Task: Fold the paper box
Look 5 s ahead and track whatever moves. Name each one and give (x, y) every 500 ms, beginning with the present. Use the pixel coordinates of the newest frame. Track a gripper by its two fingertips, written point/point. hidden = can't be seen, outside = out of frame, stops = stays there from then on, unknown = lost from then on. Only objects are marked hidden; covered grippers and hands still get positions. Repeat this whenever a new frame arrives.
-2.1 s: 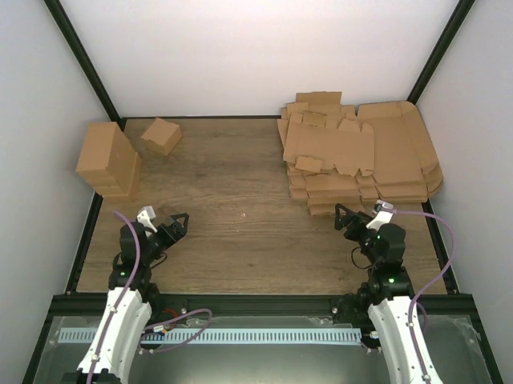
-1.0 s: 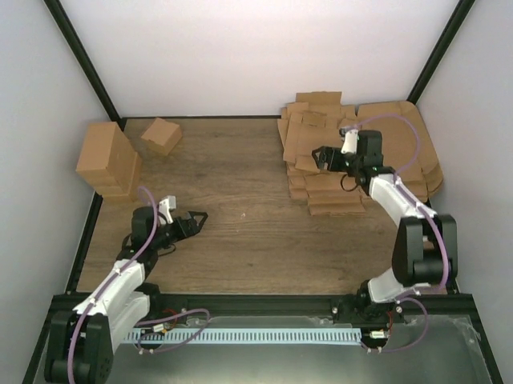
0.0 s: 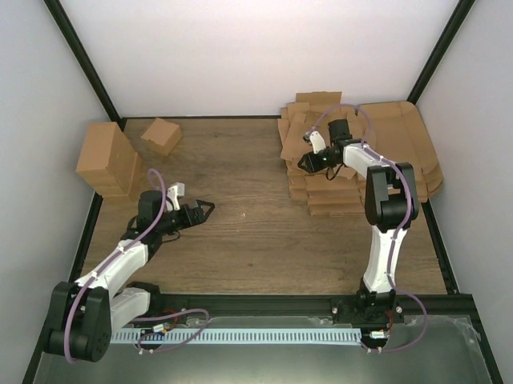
flat cardboard box blank: (325, 146) (341, 153) (309, 168) (280, 230) stops
robot's left gripper: (197, 210)/(214, 205) (198, 210)/(216, 205) (197, 203)/(214, 197) (200, 211)/(215, 199) (217, 231)/(237, 225) (227, 231)/(243, 226) (235, 231)/(246, 227) (240, 230)/(240, 230) (239, 225)/(239, 225) (222, 228)/(236, 228) (228, 241)/(238, 245)
robot's right gripper: (299, 166)/(305, 163) (305, 143)/(306, 142) (275, 155)/(276, 154) (259, 250)/(268, 238) (260, 244)/(275, 238) (261, 254)/(274, 248) (270, 254)/(276, 254) (268, 253)/(272, 253) (259, 261)/(267, 252) (256, 261)/(263, 251) (254, 263)/(259, 255)

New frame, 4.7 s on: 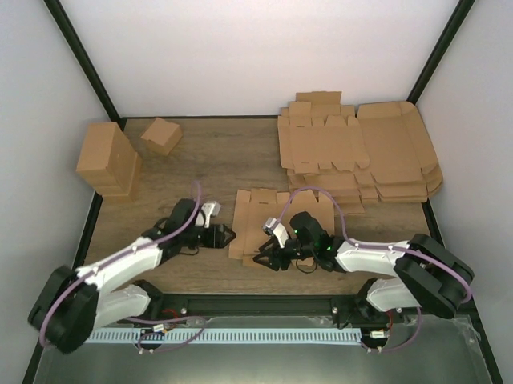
flat cardboard box blank: (281, 227) (281, 227) (281, 227) (281, 227) (281, 229) (280, 230) (281, 235) stops
robot's left gripper: (224, 235)/(236, 235) (231, 243)/(240, 249) (238, 253)/(245, 260) (249, 260)/(252, 264) (251, 259)/(251, 259) (254, 260)/(254, 260) (259, 269)/(259, 269) (259, 270)/(259, 270) (259, 270)/(259, 270) (260, 269)/(260, 269) (263, 265)/(263, 265)

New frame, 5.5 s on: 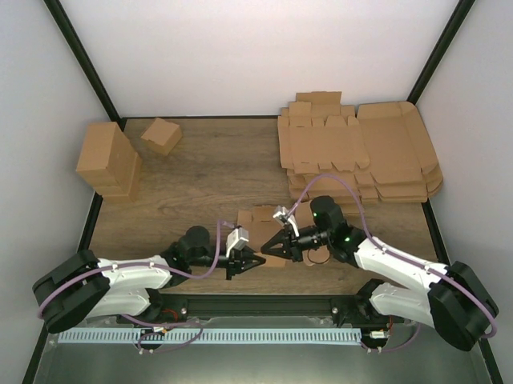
flat cardboard box blank: (284, 234) (287, 243) (288, 247) (287, 246) (284, 244) (279, 238) stops
robot's left gripper: (266, 261)/(266, 262) (262, 274)/(262, 274) (261, 269)/(261, 269) (261, 270)/(261, 270) (260, 269)/(260, 269) (259, 257)/(259, 257) stops
robot's right gripper: (262, 249)/(262, 248) (258, 243)/(259, 231) (257, 261)/(259, 248) (255, 262)/(258, 250) (258, 251)/(263, 238) (254, 239)/(258, 224) (256, 255)/(257, 240) (255, 255)/(256, 242) (256, 243)/(256, 239) (256, 244)/(258, 232) (256, 257)/(256, 244)

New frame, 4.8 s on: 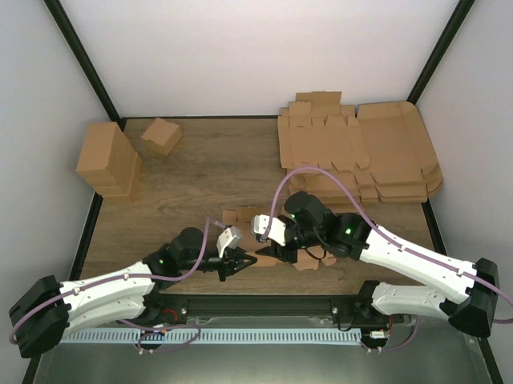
robot's right gripper: (257, 252)/(258, 239) (255, 258)/(255, 249) (254, 256)/(255, 246) (254, 251)/(254, 249) (255, 246)/(255, 246) (256, 243)/(260, 229) (262, 256)/(264, 242) (263, 256)/(266, 242) (265, 246)/(269, 233) (267, 237)/(272, 223) (264, 257)/(266, 246)

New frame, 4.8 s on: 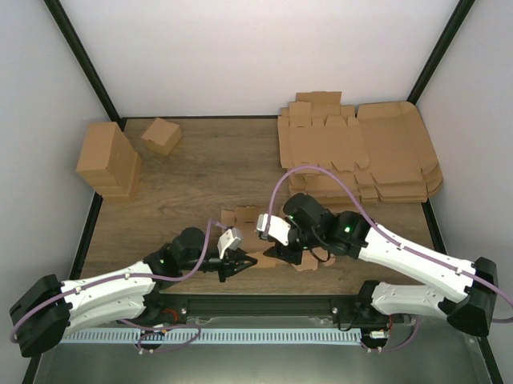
flat cardboard box blank: (276, 238) (276, 238) (276, 239) (276, 240) (276, 239) (276, 241) (274, 246) (274, 246) (274, 246) (270, 240) (262, 241)
robot's left gripper: (257, 261)/(257, 262) (257, 261)/(257, 262) (259, 261)/(259, 261) (259, 263)/(259, 263) (259, 262)/(259, 262) (258, 264)/(259, 264) (243, 244)/(253, 254) (198, 236)/(222, 228) (220, 242)/(231, 239) (230, 226)/(230, 226) (233, 215)/(233, 215)
robot's right gripper: (265, 254)/(268, 240) (264, 256)/(265, 249) (266, 253)/(266, 250) (265, 256)/(266, 246) (264, 255)/(265, 251) (267, 247)/(267, 245) (251, 235)/(269, 214) (261, 241)/(279, 237) (273, 243)/(286, 243) (279, 238)/(291, 238) (279, 220)/(295, 217)

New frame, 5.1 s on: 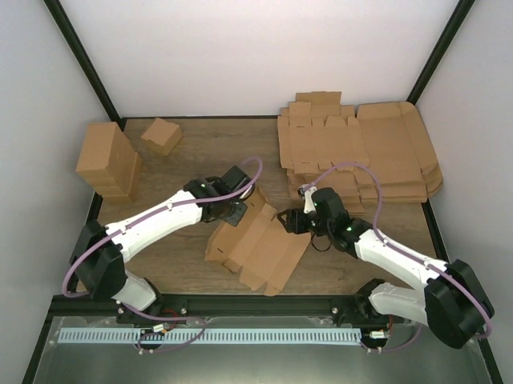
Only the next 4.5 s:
robot's left gripper: (233, 209)/(233, 209) (235, 206)/(235, 206) (240, 211)/(241, 212) (241, 213)/(245, 216) (242, 213)/(245, 217) (242, 211)/(245, 215) (238, 218)/(242, 221) (239, 217)/(242, 221) (240, 218)/(243, 222) (242, 220)/(246, 223)
robot's right gripper: (279, 216)/(294, 214) (277, 225)/(291, 224) (275, 220)/(286, 227) (276, 216)/(281, 228) (270, 207)/(274, 221) (263, 202)/(266, 213) (259, 189)/(262, 199) (263, 194)/(266, 205) (262, 198)/(266, 210) (261, 203)/(263, 208)

